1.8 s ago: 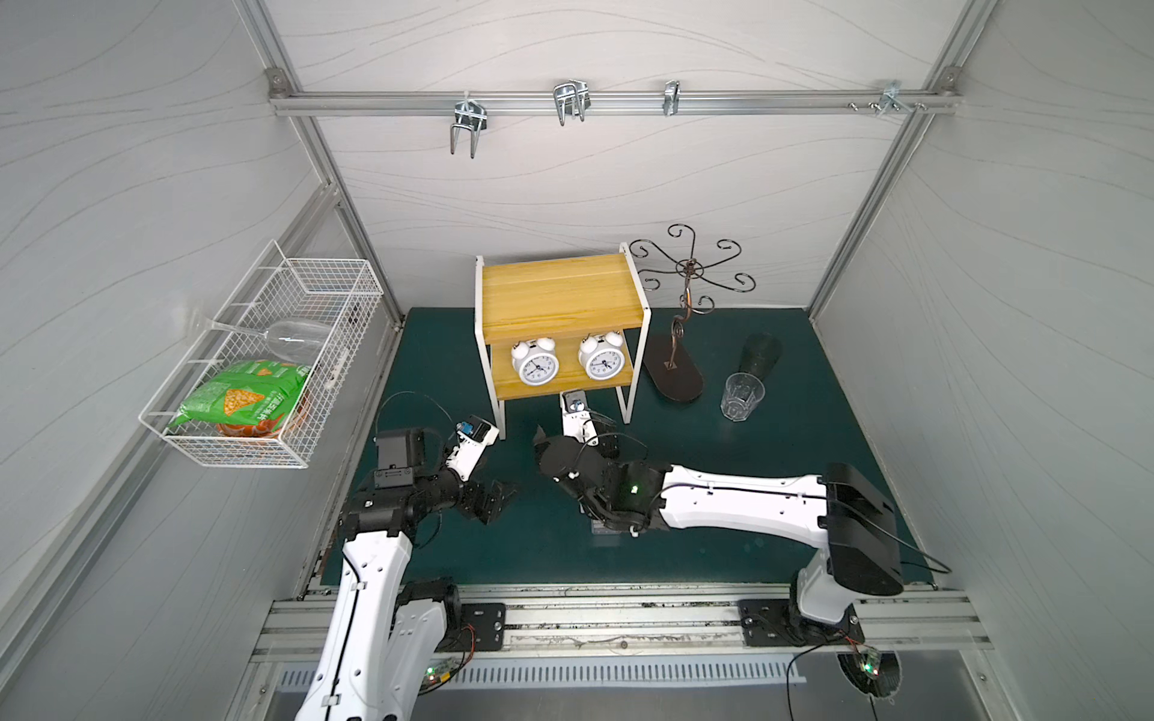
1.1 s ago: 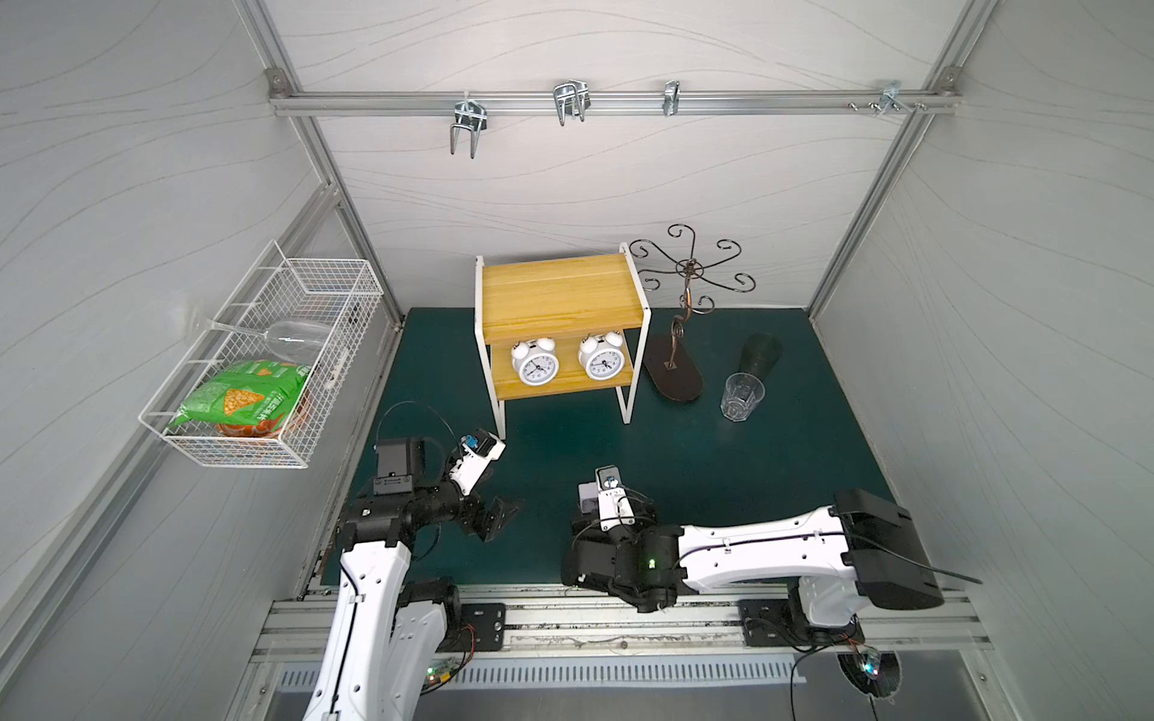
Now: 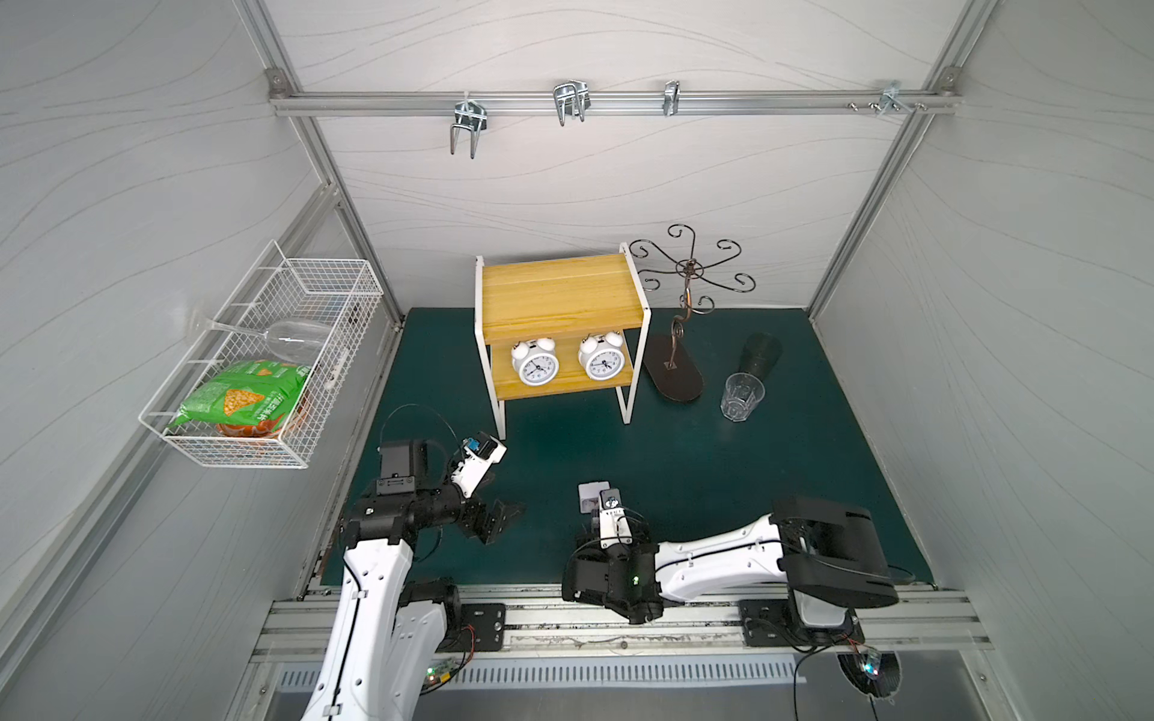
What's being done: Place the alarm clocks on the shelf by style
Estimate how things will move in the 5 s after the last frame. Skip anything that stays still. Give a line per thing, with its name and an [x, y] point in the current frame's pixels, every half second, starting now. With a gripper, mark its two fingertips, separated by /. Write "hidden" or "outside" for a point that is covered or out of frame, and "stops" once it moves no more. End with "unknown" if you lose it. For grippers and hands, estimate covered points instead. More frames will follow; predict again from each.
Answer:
right gripper: [581, 535]/[626, 534] [588, 535]/[624, 534] [593, 530]/[629, 528] [598, 524]/[634, 522] [597, 470]/[632, 468] [594, 402]/[628, 400] [590, 331]/[625, 328] [587, 301]/[623, 299] [585, 295]/[621, 294] [579, 299]/[624, 297] [570, 308]/[622, 302]

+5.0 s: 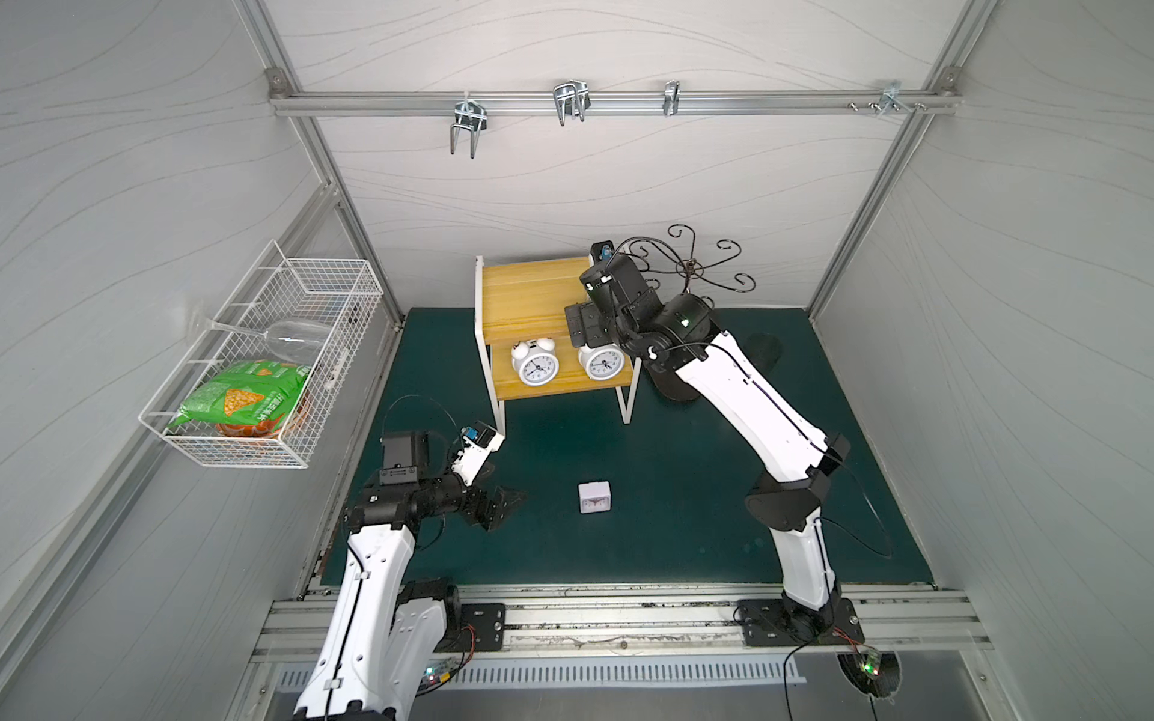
white square alarm clock: [595, 496] [595, 496] [595, 496] [595, 496] [595, 496] [597, 496] [586, 464] hidden hidden [541, 306] [542, 308]
right gripper: [570, 308]/[622, 303] [588, 350]/[635, 344] [588, 451]/[633, 447] [573, 500]/[620, 496] [575, 505]/[615, 501] [578, 503]/[613, 500] [568, 473]/[604, 468] [551, 414]/[588, 407] [535, 360]/[573, 353] [526, 323]/[564, 317] [524, 310]/[562, 305]

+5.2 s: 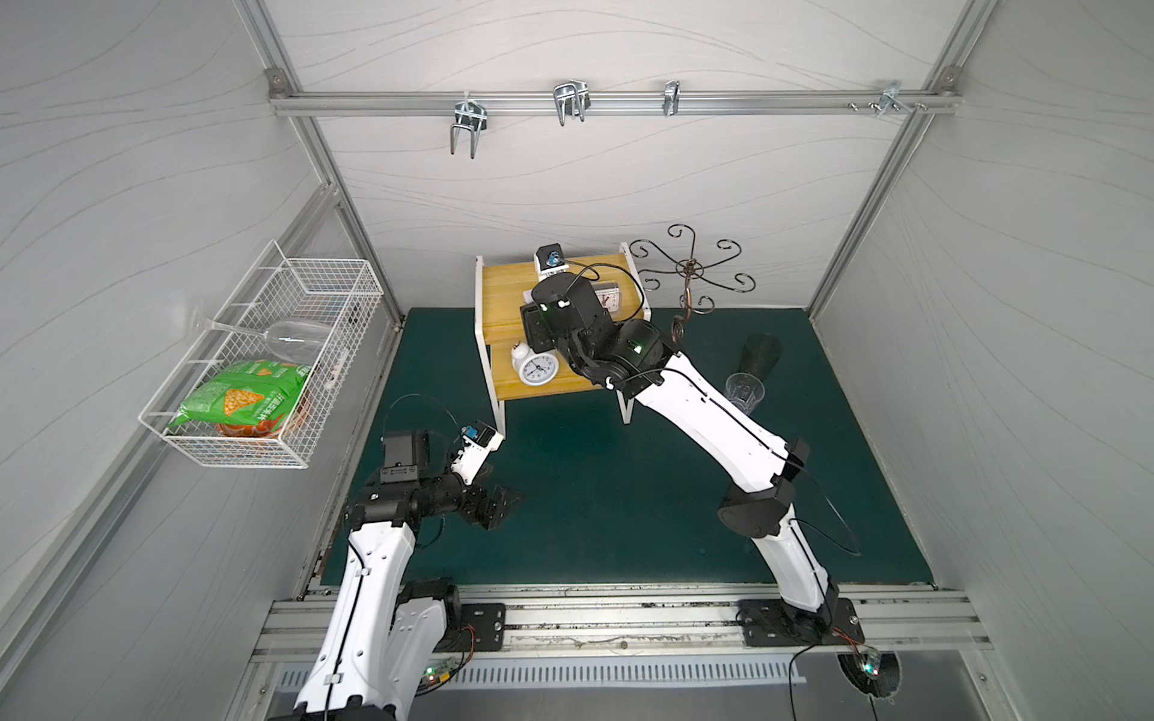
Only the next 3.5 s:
left gripper: [519, 492]/[503, 514] [519, 490]/[503, 514] [519, 490]/[503, 512] [519, 483]/[503, 505] [515, 463]/[503, 489] [510, 444]/[502, 471] [502, 429]/[499, 454] [499, 433]/[498, 456]
right gripper: [525, 310]/[563, 305] [522, 310]/[564, 305] [510, 312]/[570, 303] [544, 326]/[596, 320] [654, 385]/[689, 385] [729, 419]/[756, 421] stops

